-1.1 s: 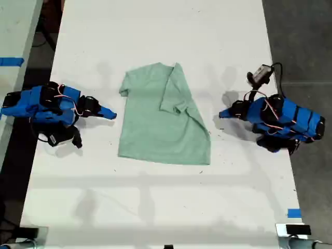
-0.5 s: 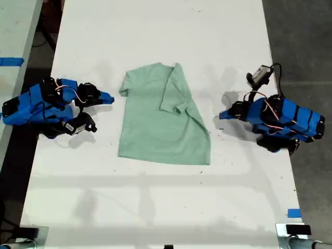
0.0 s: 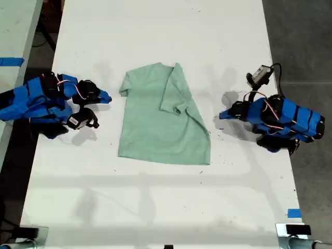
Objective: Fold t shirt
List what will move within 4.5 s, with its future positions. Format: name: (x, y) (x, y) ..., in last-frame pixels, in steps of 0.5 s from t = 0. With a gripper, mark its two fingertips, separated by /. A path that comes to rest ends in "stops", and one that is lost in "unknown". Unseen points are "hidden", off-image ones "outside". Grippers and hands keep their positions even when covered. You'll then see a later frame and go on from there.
robot's left gripper: (109, 102)/(109, 102) (121, 80)/(130, 78) (122, 80)/(131, 79) (121, 84)/(122, 84) (135, 74)/(136, 74) (154, 92)/(156, 93) (144, 82)/(153, 83) (123, 102)/(123, 102) (116, 110)/(119, 108) (114, 111)/(116, 108)

